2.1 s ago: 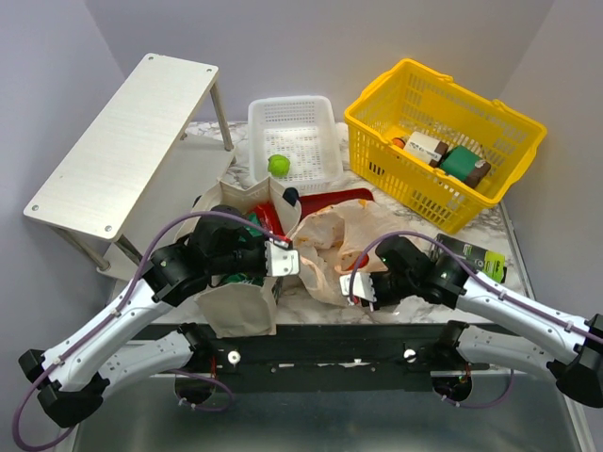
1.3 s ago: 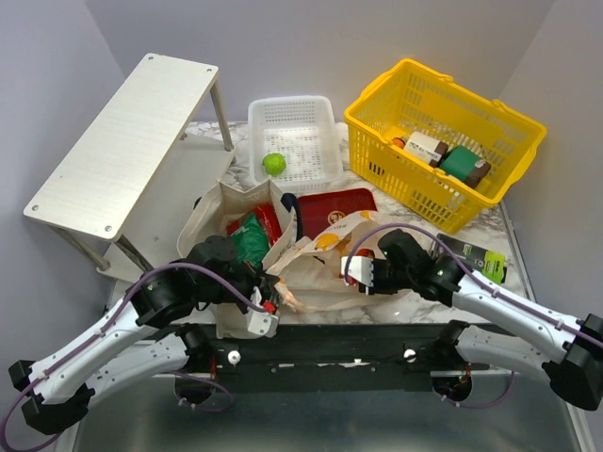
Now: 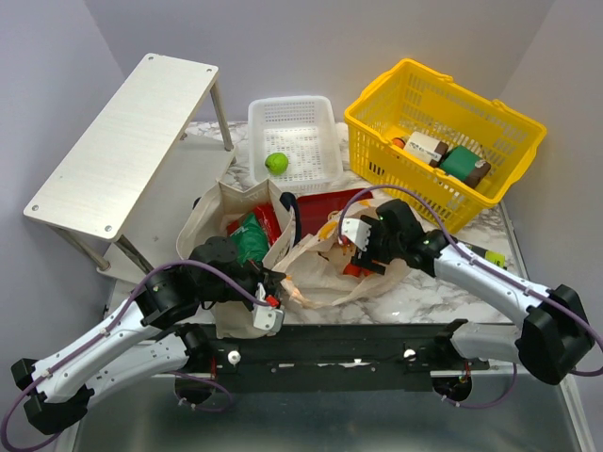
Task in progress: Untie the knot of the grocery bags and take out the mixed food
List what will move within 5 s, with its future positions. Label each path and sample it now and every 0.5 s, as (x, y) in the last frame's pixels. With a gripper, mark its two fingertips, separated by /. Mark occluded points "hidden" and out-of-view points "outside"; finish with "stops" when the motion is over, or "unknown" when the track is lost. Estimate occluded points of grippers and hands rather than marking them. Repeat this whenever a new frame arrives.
banana-print plastic bag: (351, 256) (356, 257) (358, 256) (357, 256) (354, 254) (352, 252) (352, 252) (355, 255) (360, 271) (352, 298) (356, 294)
small orange pumpkin: (352, 268) (354, 268) (359, 266) (354, 241) (329, 195) (304, 155) (314, 164) (326, 179) (346, 228) (353, 235) (357, 214)
purple onion: hidden hidden hidden hidden hidden (383, 261) (383, 261) (384, 261) (386, 260) hidden (386, 299)
robot's left gripper: (286, 279)/(286, 279) (286, 279)/(286, 279) (287, 279)/(287, 279) (289, 275)/(289, 275) (290, 273)/(290, 273) (290, 273)/(290, 273) (290, 273)/(290, 273) (288, 273)/(288, 273) (282, 274)/(282, 274) (271, 302)/(271, 302) (278, 293)/(278, 293)
robot's right gripper: (363, 263)/(368, 236) (368, 283)/(371, 258) (376, 282)/(378, 259) (349, 254)/(350, 229) (312, 191)/(317, 163) (285, 162)/(295, 143) (293, 165)/(303, 147) (307, 163)/(320, 143) (339, 272)/(347, 252) (326, 233)/(335, 213) (341, 212)/(353, 198)

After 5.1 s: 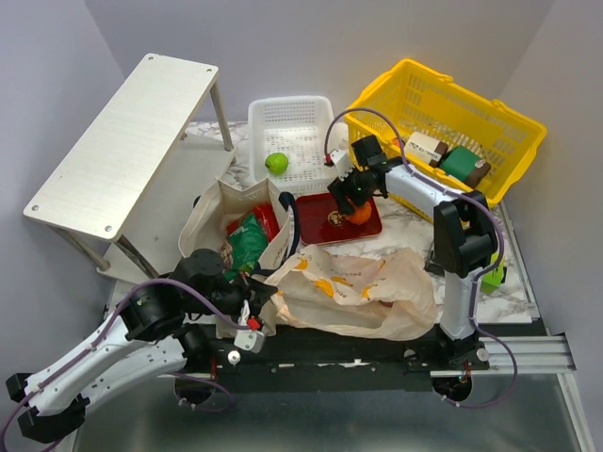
banana-print plastic bag: (356, 294) (356, 292) (357, 291) (362, 292) (365, 291) (369, 290) (371, 281) (369, 275) (367, 273) stops
purple onion: (386, 299) hidden hidden hidden hidden hidden hidden hidden hidden hidden (379, 274)
robot's left gripper: (278, 292)/(278, 292) (282, 289)/(282, 289) (292, 283)/(292, 283) (302, 272)/(302, 272) (307, 263)/(307, 263) (312, 255)/(312, 255) (312, 254)/(312, 254) (311, 258)/(311, 258) stops
robot's right gripper: (339, 212)/(351, 198) (341, 209)/(354, 193) (349, 206)/(363, 176) (369, 309)/(362, 294) (364, 294)/(360, 285) (370, 322)/(366, 315) (376, 289)/(376, 287) (361, 285)/(358, 275) (359, 277)/(359, 277) (375, 279)/(375, 279) (368, 283)/(364, 274)

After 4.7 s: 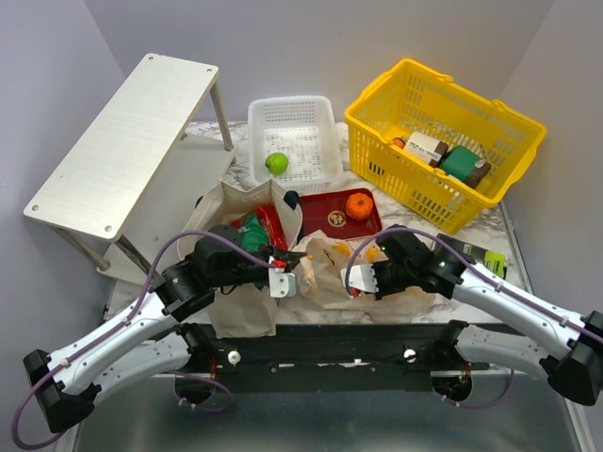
carrot with green leaves: hidden hidden hidden hidden (376, 253) (342, 200) (342, 229) (345, 228) stops
purple onion: hidden (379, 274) (376, 272) hidden (396, 273) stops
robot's left gripper: (307, 256)/(307, 256) (304, 258)/(304, 258) (303, 257)/(303, 257) (305, 258)/(305, 258) (321, 258)/(320, 262) (319, 261)/(317, 271) (301, 262)/(299, 276) (306, 259)/(304, 274) stops
robot's right gripper: (373, 282)/(373, 280) (364, 277)/(360, 266) (360, 274)/(356, 267) (377, 279)/(375, 270) (386, 270)/(387, 260) (358, 200)/(360, 191) (362, 258)/(363, 249) (359, 219)/(359, 212) (347, 235)/(346, 228) (348, 231)/(348, 212) (371, 250)/(371, 243)

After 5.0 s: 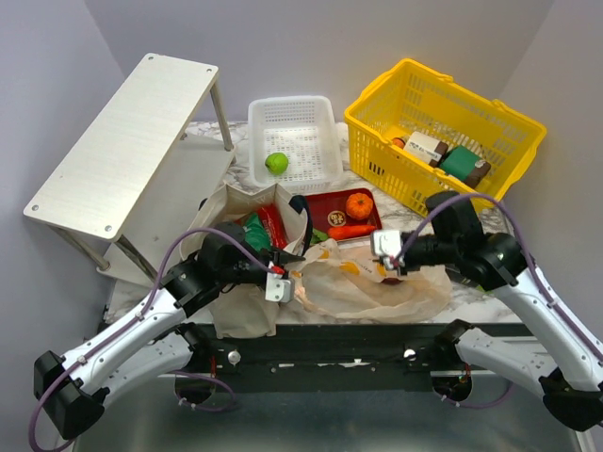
banana-print plastic bag: (373, 280) (372, 279) (369, 275) (368, 272) (366, 267) (372, 271) stops
purple onion: (392, 273) hidden hidden hidden hidden (378, 253) (352, 221) (337, 176) (332, 172) (334, 176) hidden
robot's left gripper: (305, 257)/(303, 274) (306, 258)/(304, 275) (305, 258)/(304, 275) (305, 259)/(304, 276) (304, 258)/(302, 276) (304, 256)/(303, 275) (311, 194)/(318, 232) (318, 165)/(328, 209) (327, 152)/(341, 194) (335, 166)/(341, 198) (332, 171)/(332, 202)
robot's right gripper: (372, 259)/(372, 253) (387, 294)/(386, 291) (390, 279)/(388, 268) (391, 275)/(387, 255) (390, 259)/(390, 245) (389, 271)/(390, 254) (360, 235)/(363, 219) (341, 176)/(347, 168) (339, 181)/(343, 174) (338, 189)/(342, 181) (379, 213)/(397, 192)

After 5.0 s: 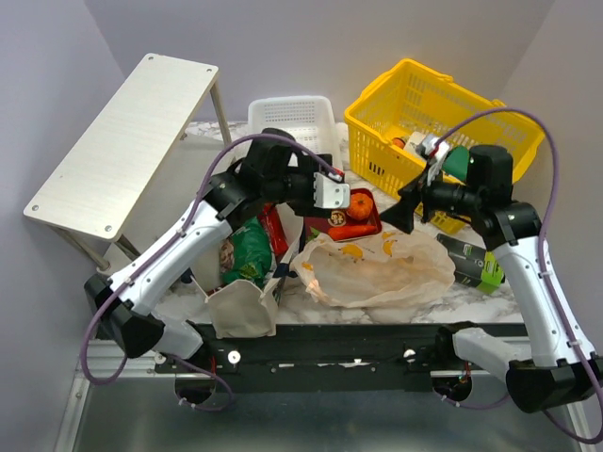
banana-print plastic bag: (375, 268) (384, 282) (383, 286) (380, 285) stops
robot's left gripper: (332, 171)/(332, 202) (346, 193)/(347, 218) (336, 197)/(341, 219) (326, 196)/(335, 216) (334, 198)/(342, 217) (330, 163)/(347, 188) (254, 30)/(302, 46) outside outside (288, 154)/(316, 169) (313, 189)/(325, 223)
robot's right gripper: (379, 213)/(397, 192) (402, 285)/(413, 255) (405, 294)/(416, 262) (400, 286)/(414, 255) (400, 267)/(415, 236) (396, 251)/(414, 220) (388, 235)/(406, 208) (382, 226)/(402, 202) (383, 223)/(402, 198) (398, 288)/(400, 249) (394, 286)/(394, 262)

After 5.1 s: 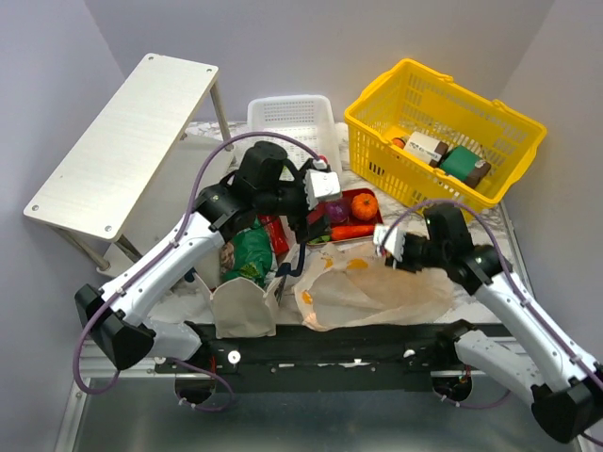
banana-print plastic bag: (374, 284) (371, 271) (370, 270) (372, 262) stops
dark grape bunch: hidden (330, 266) (330, 266) (330, 267) (328, 269) (327, 269) (329, 269) (342, 261) (361, 241) (376, 203) (363, 188)
robot's left gripper: (325, 194)/(332, 230) (345, 213)/(349, 245) (341, 234)/(341, 234) (348, 204)/(348, 204) (344, 204)/(344, 204) (352, 202)/(352, 202) (357, 201)/(357, 201) (351, 209)/(351, 209) (342, 214)/(345, 218) (351, 188)/(358, 212) (357, 170)/(368, 190)
robot's right gripper: (388, 259)/(391, 245) (375, 229)/(385, 211) (375, 253)/(377, 237) (361, 278)/(360, 267) (351, 283)/(351, 270) (328, 287)/(327, 257) (325, 283)/(326, 262) (350, 270)/(350, 270) (373, 251)/(373, 251) (386, 203)/(386, 203) (365, 188)/(365, 188)

